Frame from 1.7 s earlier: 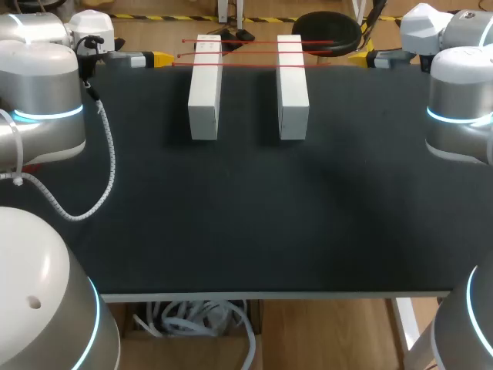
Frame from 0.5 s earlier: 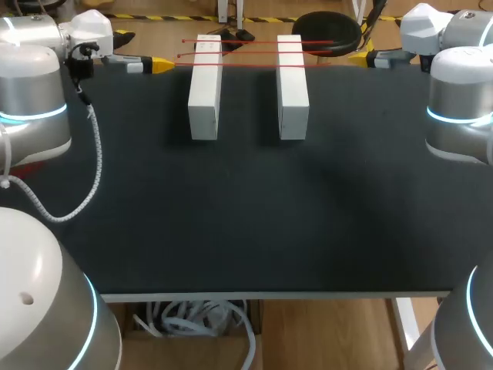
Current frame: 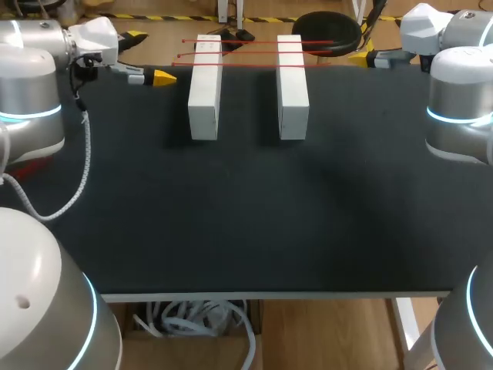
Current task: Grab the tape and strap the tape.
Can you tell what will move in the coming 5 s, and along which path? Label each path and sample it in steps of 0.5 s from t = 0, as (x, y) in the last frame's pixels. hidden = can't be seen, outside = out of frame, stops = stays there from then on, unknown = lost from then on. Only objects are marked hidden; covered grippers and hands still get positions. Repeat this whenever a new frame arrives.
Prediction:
robot's left gripper: (160, 56) (165, 62) (167, 61) (169, 60) (171, 61) stops

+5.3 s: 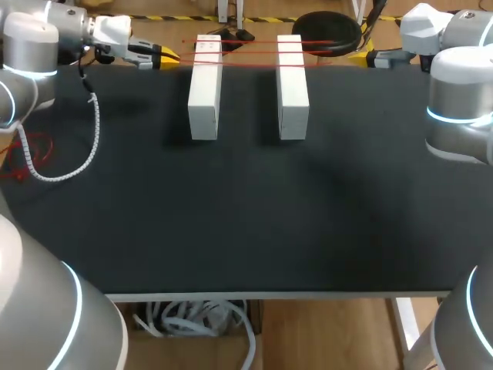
red wire tie: (252, 65) (251, 71) (250, 78) (247, 79) (244, 78) (240, 76) (241, 71) (242, 64) (244, 59) (245, 57) (246, 55)
robot's left gripper: (174, 59) (169, 57) (170, 55) (168, 54) (164, 55) (156, 46) stops

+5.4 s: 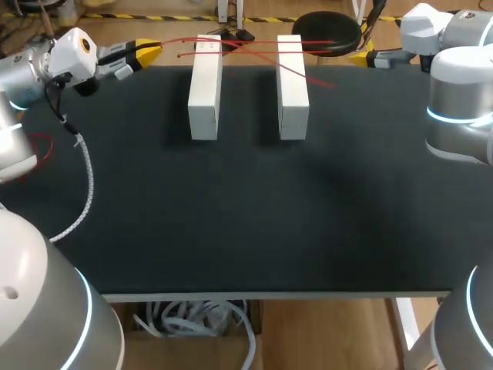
robot's right gripper: (374, 40) (374, 40) (375, 37) (375, 41) (368, 50) (367, 60) (369, 75) (360, 96) (343, 95) (339, 99) (329, 93)

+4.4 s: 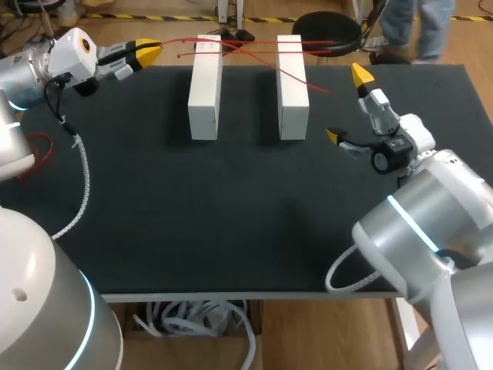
robot's right gripper: (340, 99) (332, 95) (320, 85) (314, 81) (312, 76) (306, 77) (305, 73) (308, 66) (312, 62) (308, 58) (308, 59)

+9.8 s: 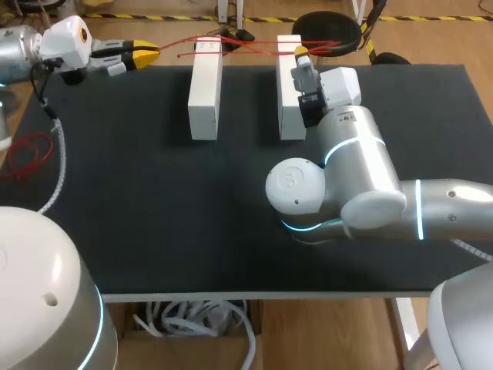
red wire tie: (246, 47) (246, 55) (246, 62) (250, 66) (253, 68) (255, 69) (255, 70) (254, 70) (252, 68) (248, 67) (244, 63)
robot's left gripper: (152, 51) (149, 43) (151, 41) (163, 34) (179, 33) (188, 32) stops
robot's right gripper: (300, 54) (300, 53) (300, 54) (300, 54) (300, 53) (300, 53) (300, 53) (304, 54) (294, 46) (290, 44) (282, 37)

